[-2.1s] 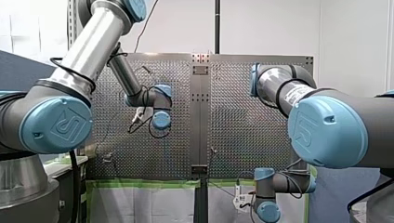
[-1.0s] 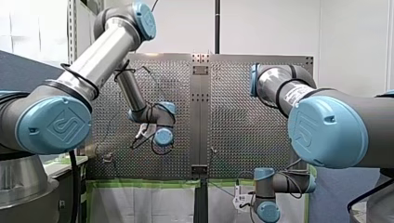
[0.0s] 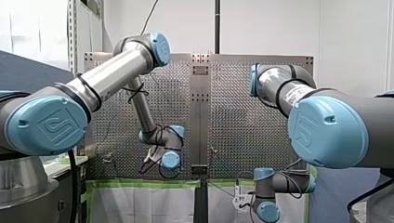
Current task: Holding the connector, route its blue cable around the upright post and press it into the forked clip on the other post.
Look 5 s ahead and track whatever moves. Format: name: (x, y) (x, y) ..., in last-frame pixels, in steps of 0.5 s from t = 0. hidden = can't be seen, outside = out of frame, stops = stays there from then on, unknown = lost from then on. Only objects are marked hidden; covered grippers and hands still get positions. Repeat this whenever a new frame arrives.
robot's left gripper: (172, 164) (171, 174) (179, 170) (184, 173) (186, 180) (191, 186) (196, 182) (199, 182) (200, 179) (203, 174) (203, 174)
robot's right gripper: (253, 197) (253, 197) (253, 196) (254, 196) (254, 196) (253, 196) (251, 195) (247, 191) (247, 184) (244, 182) (244, 175)

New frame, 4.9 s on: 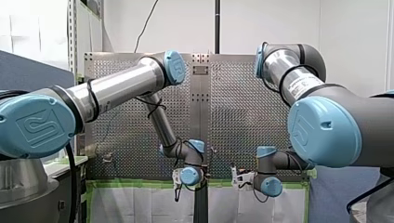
blue cable with connector: (175, 174) (175, 173) (175, 173) (175, 172) (177, 169) (178, 166) (179, 165) (179, 164) (180, 161) stops
robot's left gripper: (202, 174) (202, 173) (200, 172) (198, 171) (200, 167) (198, 162) (202, 167) (202, 163) (203, 159) (203, 156) (203, 153)
robot's right gripper: (244, 175) (244, 175) (240, 176) (243, 175) (248, 175) (250, 174) (250, 173) (251, 170) (253, 156) (254, 153) (254, 152)

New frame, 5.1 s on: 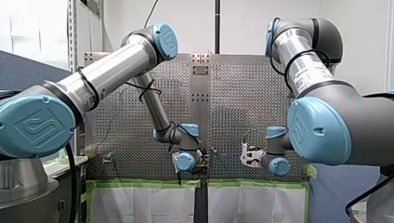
robot's right gripper: (254, 152) (254, 152) (255, 151) (256, 149) (258, 150) (260, 155) (263, 154) (266, 161) (270, 157) stops

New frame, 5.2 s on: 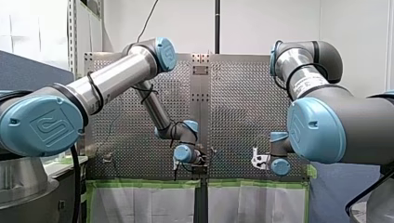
robot's left gripper: (203, 159) (207, 158) (208, 159) (210, 156) (211, 156) (211, 157) (208, 150) (199, 142) (191, 138) (186, 135) (183, 132)

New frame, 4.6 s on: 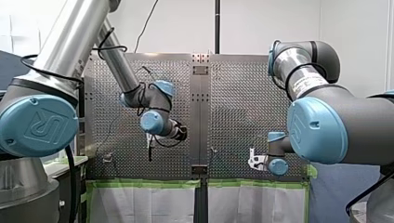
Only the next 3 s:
robot's left gripper: (184, 134) (182, 132) (176, 124) (173, 114) (173, 110) stops
robot's right gripper: (266, 159) (266, 159) (265, 160) (265, 159) (267, 159) (270, 148) (269, 136)

